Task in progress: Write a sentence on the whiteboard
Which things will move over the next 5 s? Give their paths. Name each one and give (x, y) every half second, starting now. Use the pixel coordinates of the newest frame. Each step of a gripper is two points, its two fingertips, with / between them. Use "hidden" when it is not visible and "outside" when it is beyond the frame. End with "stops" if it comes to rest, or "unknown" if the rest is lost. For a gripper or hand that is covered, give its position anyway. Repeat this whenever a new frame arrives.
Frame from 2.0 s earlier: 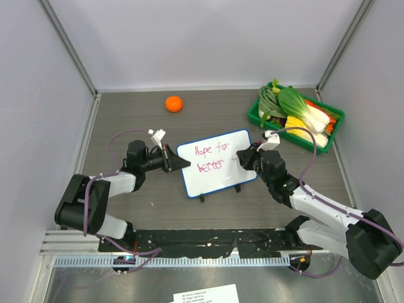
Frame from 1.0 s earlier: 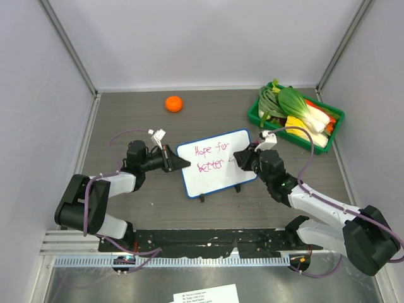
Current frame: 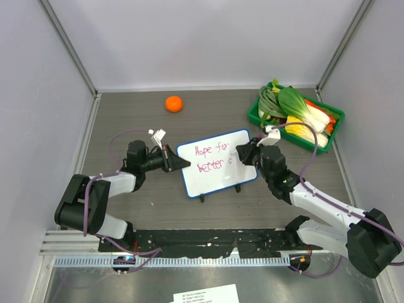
robot's right gripper: (238, 147)/(241, 147) (237, 146)/(240, 147) (238, 151)/(241, 151) (239, 155)/(242, 155) (241, 151)/(243, 151) (241, 151)/(243, 151) (239, 152)/(242, 152) (242, 155)/(244, 155) stops

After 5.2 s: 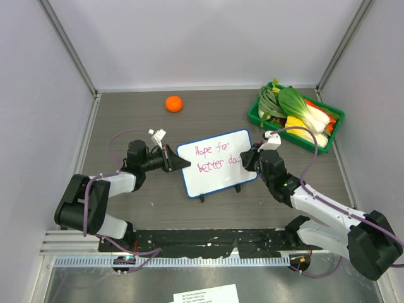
robot's right gripper: (243, 154)/(245, 154) (244, 149)/(246, 149) (243, 149)/(245, 149) (244, 153)/(247, 153) (244, 148)/(247, 148) (244, 148)/(246, 148) (244, 150)/(247, 151) (244, 157)/(246, 157) (243, 160)/(246, 161) (247, 150)/(250, 150) (247, 146)/(250, 147)

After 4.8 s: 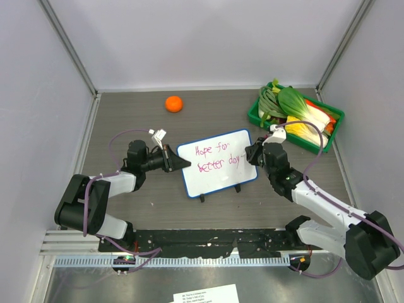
marker pen with magenta end: (254, 145) (254, 144) (253, 144) (253, 146) (253, 149) (252, 150) (256, 148) (260, 149) (258, 150) (262, 149) (263, 150)

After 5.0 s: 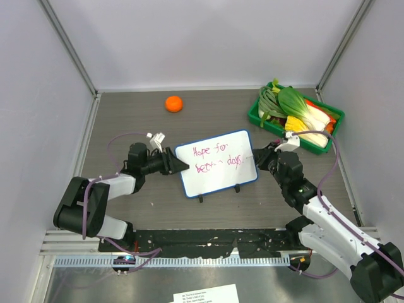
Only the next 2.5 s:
marker pen with magenta end: (263, 150) (261, 156) (260, 167) (257, 182) (253, 186) (251, 184)
robot's left gripper: (184, 166)/(189, 166) (174, 168)/(187, 169) (168, 164)/(182, 166) (165, 165)/(180, 167) (164, 165)/(179, 166) (150, 162)/(167, 158)
robot's right gripper: (254, 151)/(257, 151) (252, 159)/(255, 159) (252, 172)/(254, 173) (251, 192)/(256, 194) (247, 187)/(261, 195) (252, 166)/(270, 172)

